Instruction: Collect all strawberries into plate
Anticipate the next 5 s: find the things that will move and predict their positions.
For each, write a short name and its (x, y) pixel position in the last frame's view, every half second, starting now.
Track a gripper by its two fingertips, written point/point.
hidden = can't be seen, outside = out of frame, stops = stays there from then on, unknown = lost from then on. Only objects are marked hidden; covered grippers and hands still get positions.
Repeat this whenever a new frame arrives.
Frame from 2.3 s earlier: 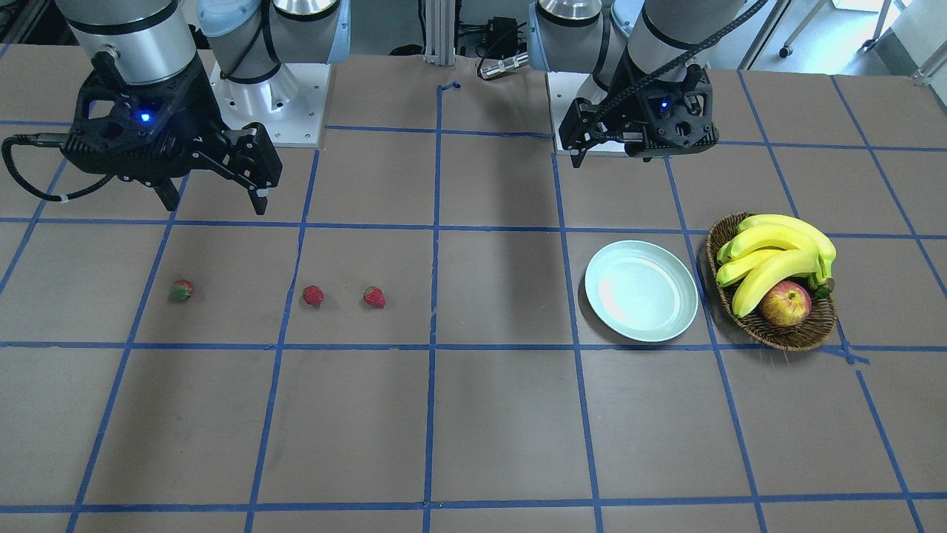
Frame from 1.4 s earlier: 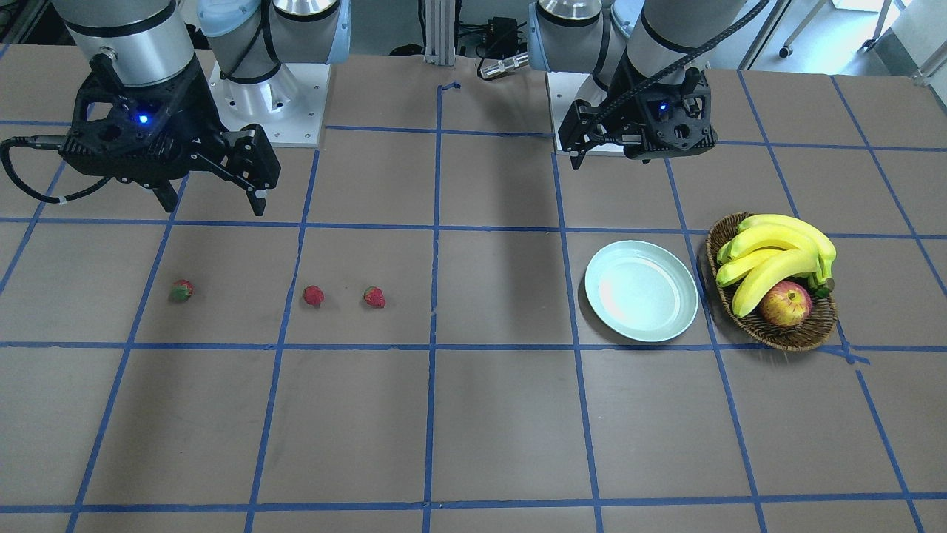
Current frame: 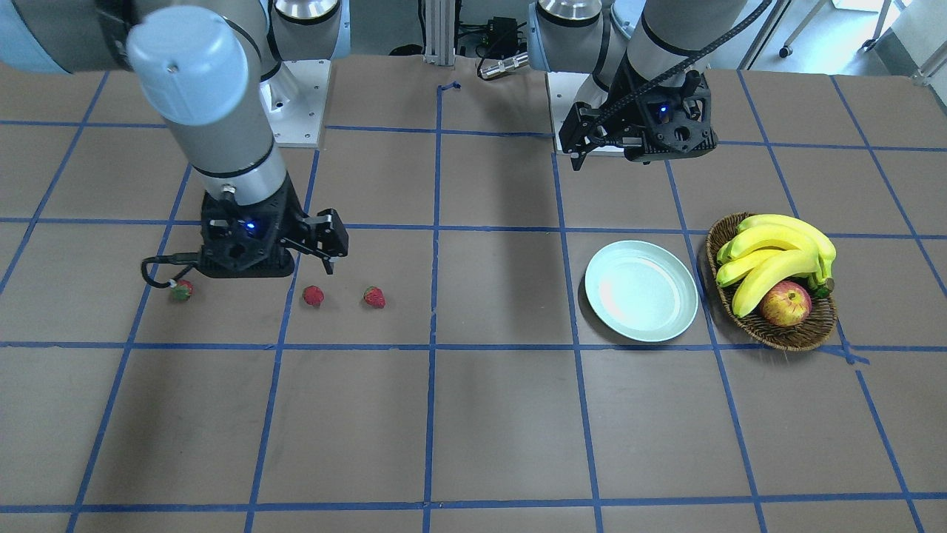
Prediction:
red strawberry: (374, 298) (374, 298) (374, 298) hidden hidden hidden hidden (473, 294) (512, 303) (539, 305) (549, 298)
robot's right gripper: (330, 269)/(262, 270) (402, 282)/(349, 285) (412, 285)/(360, 285) (405, 289)/(357, 288) (400, 295)/(359, 293) (386, 301)/(366, 300) (421, 302)/(402, 300) (496, 289)/(477, 288) (541, 299)/(522, 298) (540, 302)/(510, 300) (478, 308)/(425, 305)

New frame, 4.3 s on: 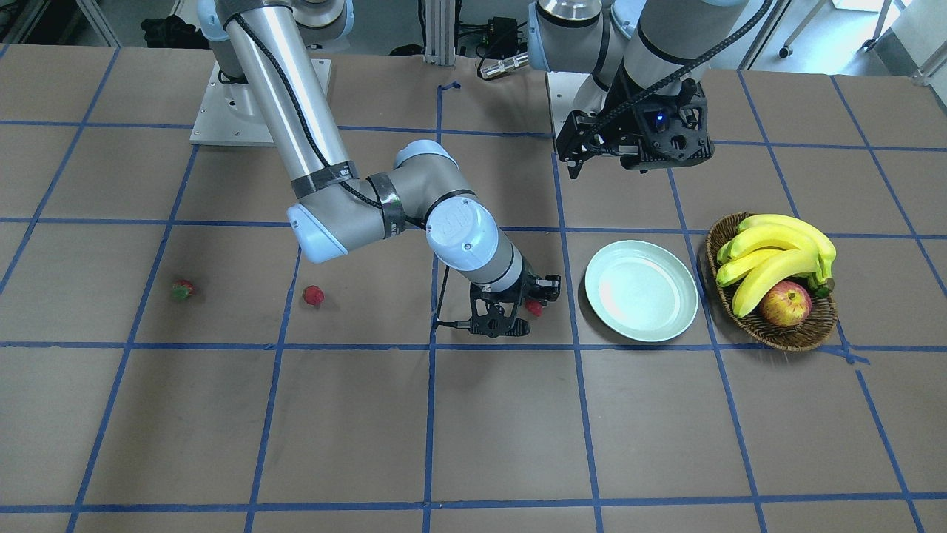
red strawberry: (534, 308) (544, 301) (554, 294) stops
red strawberry: (312, 296) (312, 296) (312, 296) (312, 296) (312, 296) (313, 296) (341, 298) (365, 301) hidden hidden (476, 317)
robot's right gripper: (543, 300)/(522, 300) (521, 303)/(471, 300) (408, 309)/(353, 306) (328, 302)/(276, 299) (328, 302)/(280, 297) (329, 298)/(289, 293) (324, 299)/(304, 297) (388, 301)/(367, 299) (485, 308)/(464, 306) (499, 304)/(478, 303) (489, 304)/(437, 301)

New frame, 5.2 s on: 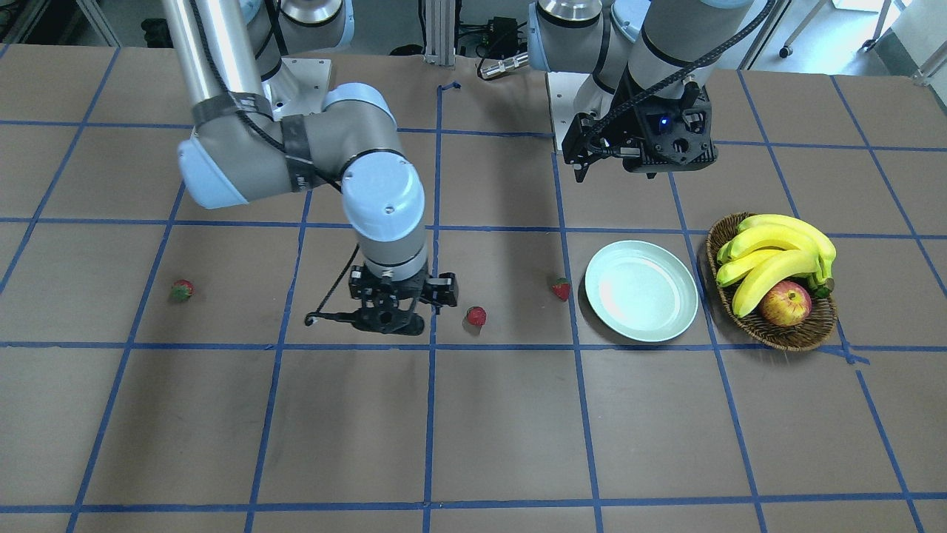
strawberry with green leaves: (182, 290) hidden hidden hidden (182, 290) (182, 290) (259, 290) (362, 289) hidden hidden hidden
robot's right gripper: (437, 309)/(382, 304) (304, 305)/(246, 305) (221, 307)/(162, 306) (209, 297)/(157, 297) (207, 292)/(160, 293) (199, 292)/(172, 293) (213, 291)/(195, 290) (346, 294)/(328, 291) (471, 296)/(453, 294) (510, 299)/(493, 298) (517, 298)/(499, 297)

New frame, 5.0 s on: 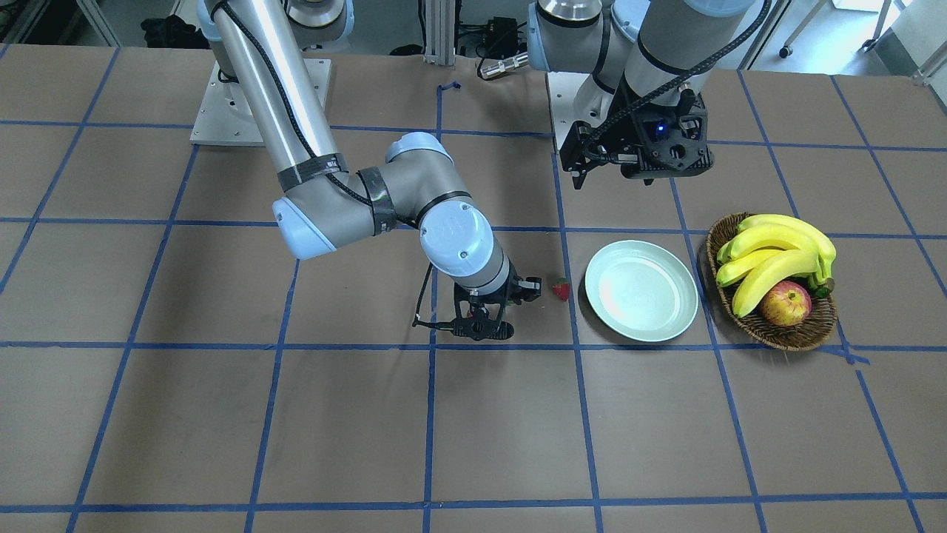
robot's left gripper: (641, 184)/(578, 187) (641, 183)/(578, 187) (642, 183)/(578, 186) (638, 185)/(576, 188) (637, 185)/(575, 189) (636, 185)/(574, 188) (635, 185)/(572, 188) (633, 185)/(571, 189) (636, 190)/(573, 193) (634, 223)/(571, 226) (604, 276)/(544, 275)
robot's right gripper: (517, 298)/(500, 297) (519, 298)/(469, 295) (455, 311)/(397, 307) (299, 307)/(231, 305) (233, 272)/(156, 270) (252, 214)/(169, 212) (253, 179)/(169, 179) (256, 193)/(172, 198) stops

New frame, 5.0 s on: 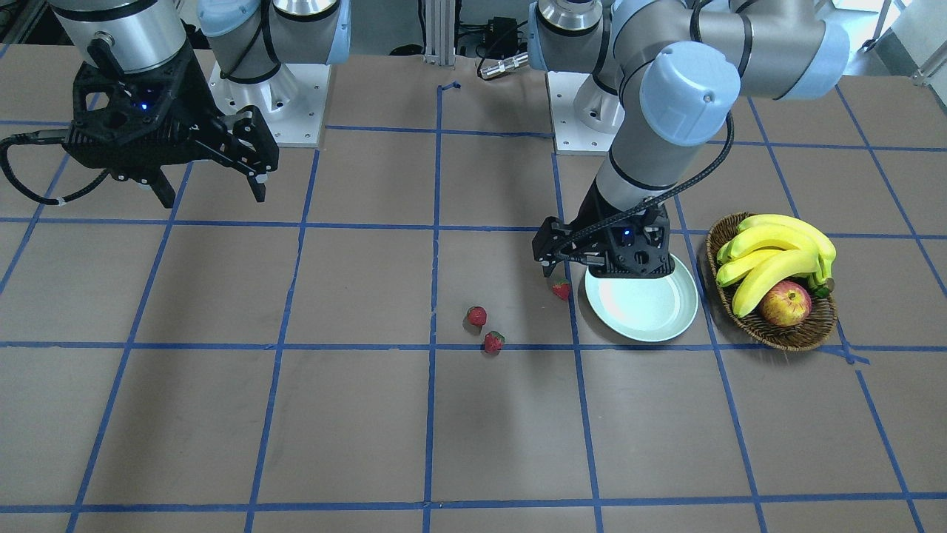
robot's left gripper: (607, 272)/(547, 271) (565, 326)/(509, 322) (533, 352)/(481, 346) (520, 356)/(472, 351) (513, 353)/(469, 347) (510, 347)/(472, 343) (500, 344)/(482, 342) (529, 346)/(510, 344) (623, 343)/(604, 342) (659, 311)/(641, 311) (663, 296)/(644, 297)

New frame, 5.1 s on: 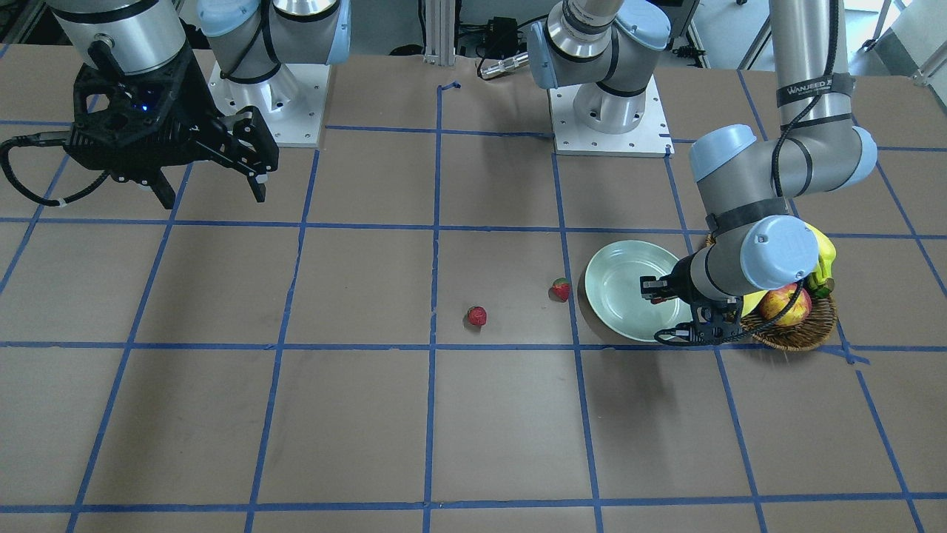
robot's left gripper: (664, 296)/(645, 297) (685, 298)/(635, 299) (622, 305)/(571, 309) (544, 315)/(491, 315) (512, 319)/(461, 316) (505, 320)/(458, 318) (494, 322)/(456, 321) (484, 322)/(465, 321) (513, 325)/(494, 325) (592, 321)/(572, 323) (643, 300)/(624, 301)

